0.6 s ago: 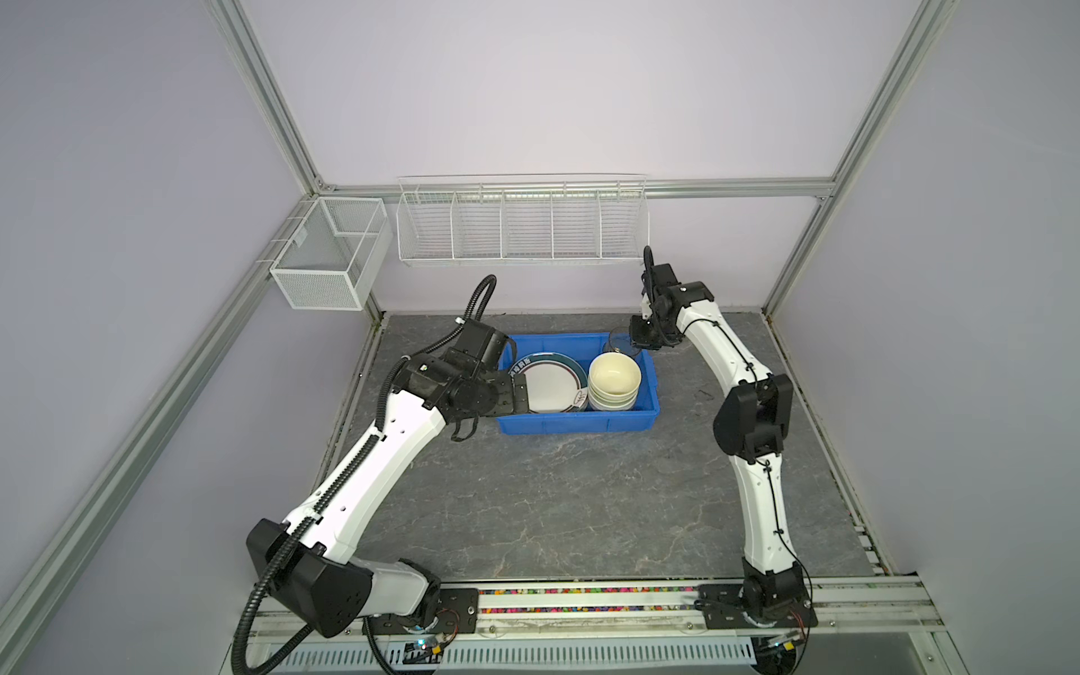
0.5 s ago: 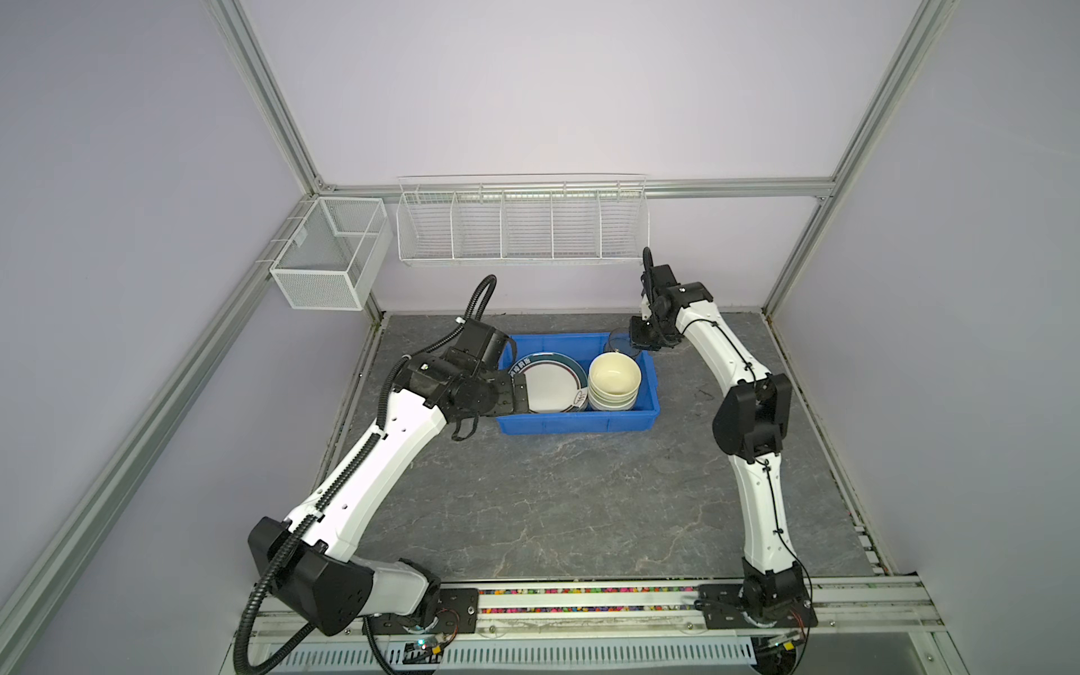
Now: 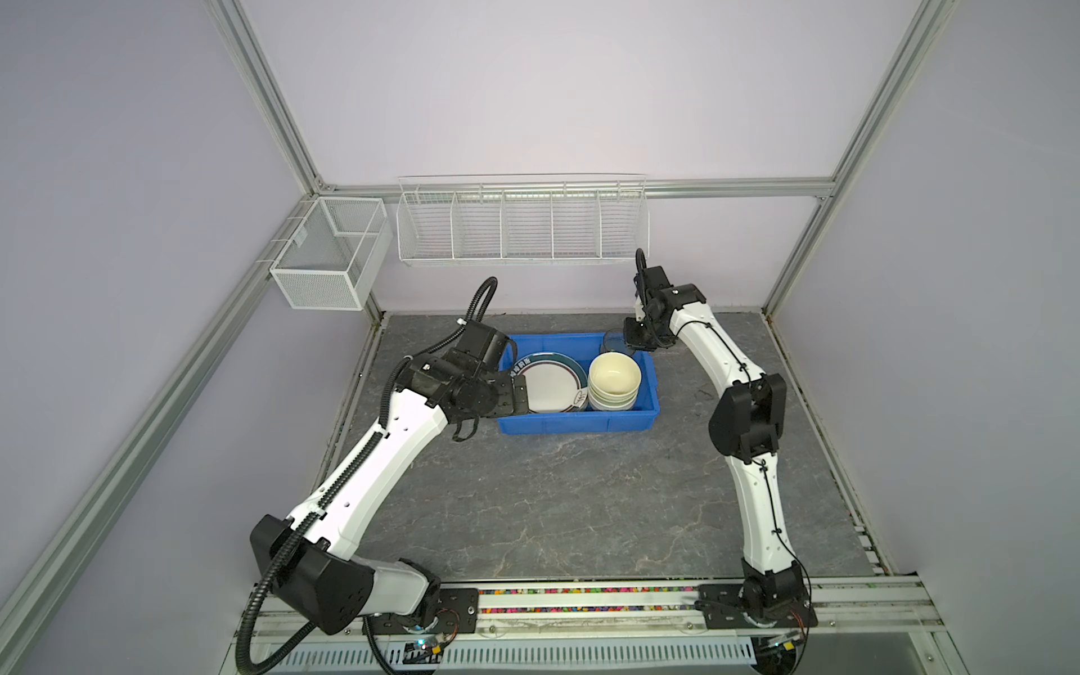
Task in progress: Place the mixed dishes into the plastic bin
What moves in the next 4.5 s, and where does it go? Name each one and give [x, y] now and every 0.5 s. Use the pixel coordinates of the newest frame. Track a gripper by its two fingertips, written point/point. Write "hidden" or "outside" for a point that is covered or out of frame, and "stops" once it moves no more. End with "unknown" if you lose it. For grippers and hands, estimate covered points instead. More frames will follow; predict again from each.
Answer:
robot's left gripper: [475, 407]/[522, 400] [473, 407]/[521, 400] [469, 406]/[517, 398] [448, 397]/[496, 385] [434, 383]/[481, 368] [419, 381]/[468, 374] [405, 414]/[449, 406] [407, 404]/[449, 395] stops
robot's right gripper: [631, 346]/[636, 347] [626, 344]/[638, 345] [635, 308]/[653, 310] [647, 336]/[685, 339] [677, 381]/[718, 383] [699, 407]/[742, 404] [699, 417]/[738, 413] [706, 403]/[743, 403] stops

